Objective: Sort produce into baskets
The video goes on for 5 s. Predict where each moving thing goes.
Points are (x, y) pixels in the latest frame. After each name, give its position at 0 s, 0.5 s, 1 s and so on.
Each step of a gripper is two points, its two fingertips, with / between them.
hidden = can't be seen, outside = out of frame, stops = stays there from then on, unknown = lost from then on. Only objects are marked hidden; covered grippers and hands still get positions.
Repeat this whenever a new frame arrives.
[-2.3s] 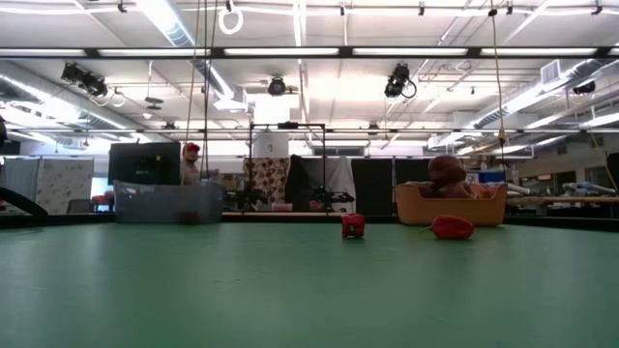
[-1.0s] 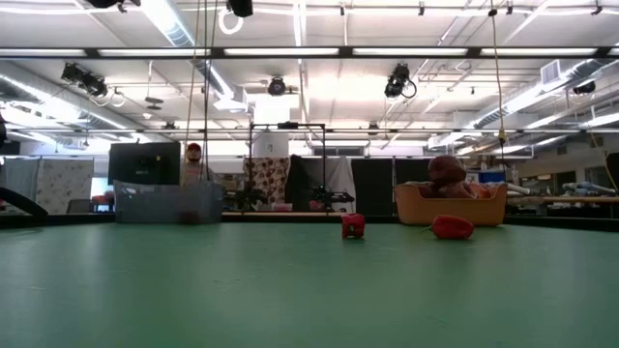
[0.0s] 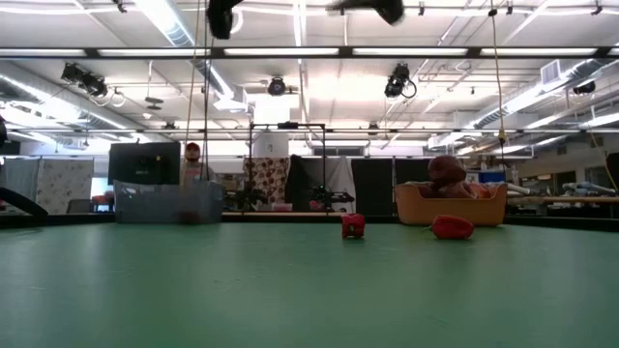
robot's left gripper: outside (183, 41)/outside (96, 84)/(102, 44) outside outside outside outside (104, 65)/(105, 4) (151, 34)/outside (196, 65)/(191, 23) (220, 81)/(215, 52)
robot's right gripper: outside/(325, 9) (368, 41)/(390, 73) (392, 73)/(413, 109) (444, 67)/(459, 116) (458, 74)/(474, 125) (440, 66)/(458, 121) (391, 84)/(402, 123) (329, 44)/(342, 80) (356, 86)/(376, 110) (380, 93)/(405, 113) (413, 123)/(440, 148)

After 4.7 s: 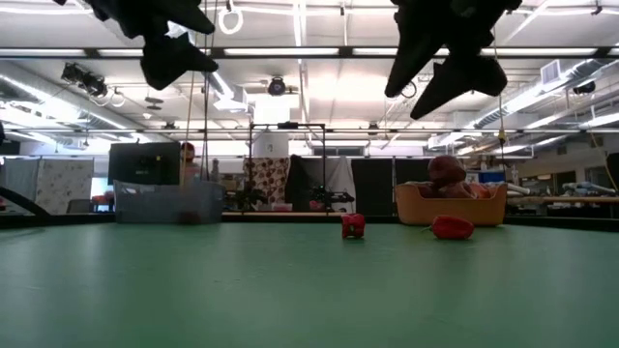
elongated red pepper: (452, 227) (452, 227) (452, 227) (452, 227) (458, 226) (446, 200) (399, 135) (352, 71) (329, 34) (327, 23) (327, 23)
robot's left gripper: (214, 67)/(210, 29) (225, 76)/(228, 44) (229, 111)/(233, 89) (195, 143)/(200, 120) (197, 164)/(209, 145) (209, 168)/(224, 147) (248, 138)/(265, 105) (307, 68)/(316, 25) (318, 37)/outside (320, 28)/outside (320, 27)/outside
robot's right gripper: (390, 98)/(415, 119) (409, 112)/(441, 143) (407, 134)/(433, 153) (437, 181)/(451, 198) (451, 211)/(466, 218) (452, 227)/(453, 227) (439, 226)/(441, 229) (325, 69)/(327, 77) (311, 29)/(312, 36) (310, 16)/(311, 24) (310, 17)/(311, 24)

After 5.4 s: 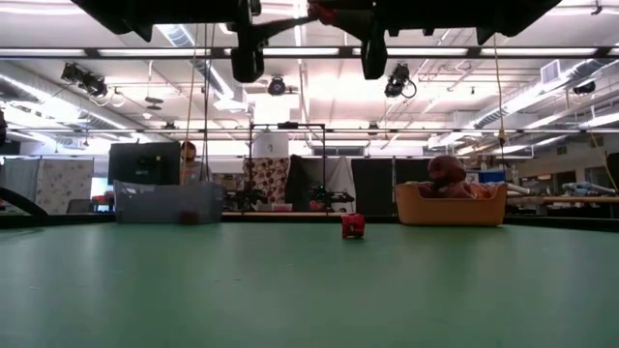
elongated red pepper: (325, 13) (325, 0) (321, 6) hidden hidden hidden hidden hidden hidden hidden hidden
robot's left gripper: (316, 13)/outside outside (315, 3)/outside outside outside outside outside outside outside outside outside
robot's right gripper: (309, 8)/(310, 15) outside (308, 11)/(309, 21) outside outside outside outside outside outside outside outside/(313, 26)

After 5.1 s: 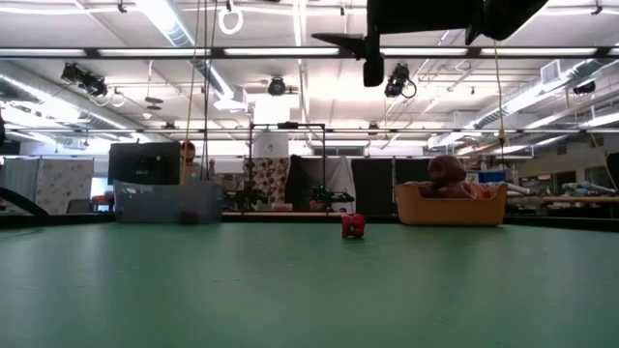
elongated red pepper: hidden hidden (192, 170) (172, 201) (164, 214) stops
squat red pepper: (353, 226) (353, 226) (353, 226) (353, 226) (353, 226) (353, 226) (353, 226) (353, 226) (353, 226) (381, 226) (396, 226)
robot's left gripper: outside (213, 100)/(221, 101) (185, 161)/(199, 164) (190, 170)/(213, 166) (216, 119)/(235, 106) (229, 97)/(250, 72) (211, 60)/(226, 31) (208, 53)/(213, 25) (215, 83)/(229, 63) (231, 95)/(253, 71) (191, 68)/(208, 48)
robot's right gripper: (310, 1)/(313, 36) (309, 41)/(319, 77) (317, 56)/(331, 93) (350, 113)/(366, 144) (350, 139)/(367, 164) (330, 157)/(352, 182) (326, 144)/(347, 170) (339, 161)/(360, 181) (334, 204)/(348, 216) (344, 215)/(349, 222) (346, 231)/(350, 237)

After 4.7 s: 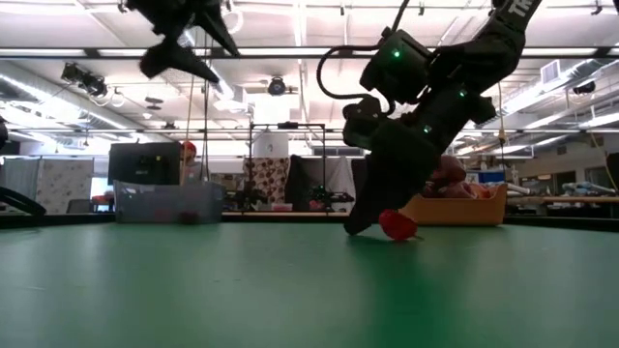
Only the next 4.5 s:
squat red pepper: (398, 225) (396, 226) (394, 227) (392, 227) (391, 227) (372, 206) (334, 146) (317, 103) (310, 101) (303, 100)
robot's left gripper: (221, 83)/(241, 58) (187, 61)/(201, 42) (175, 75)/(189, 59) (225, 88)/(232, 69) (271, 106)/(276, 84) (285, 99)/(293, 72) (300, 78)/(312, 42) (303, 89)/(319, 52) (309, 80)/(321, 46) (310, 80)/(315, 69)
robot's right gripper: (349, 228)/(350, 233) (345, 231)/(350, 236) (341, 205)/(341, 205) (355, 176)/(355, 181) (413, 222)/(405, 226) (403, 246)/(401, 248) (335, 148)/(335, 149) (328, 103)/(329, 104) (321, 81)/(321, 82) (318, 72)/(319, 82)

